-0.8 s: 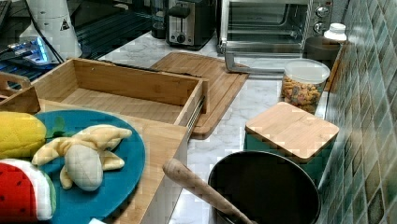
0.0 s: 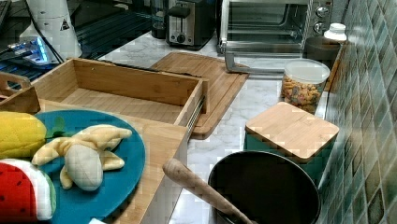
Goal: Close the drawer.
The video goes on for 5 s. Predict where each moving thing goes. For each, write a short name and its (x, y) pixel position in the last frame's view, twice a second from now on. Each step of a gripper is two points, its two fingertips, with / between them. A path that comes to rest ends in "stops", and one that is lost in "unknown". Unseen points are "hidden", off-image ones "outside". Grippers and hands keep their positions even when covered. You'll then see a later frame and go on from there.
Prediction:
wooden drawer: (119, 97) (119, 97) (119, 97) (119, 97) (119, 97) (119, 97) (116, 100) (110, 106) hidden hidden hidden
black robot gripper: outside outside outside (170, 71)/(172, 69) (163, 72)/(165, 71) (155, 75)/(157, 73) (151, 78)/(153, 76) (146, 84)/(149, 82) (128, 101)/(132, 99) (111, 118)/(116, 116) (113, 119)/(117, 117)

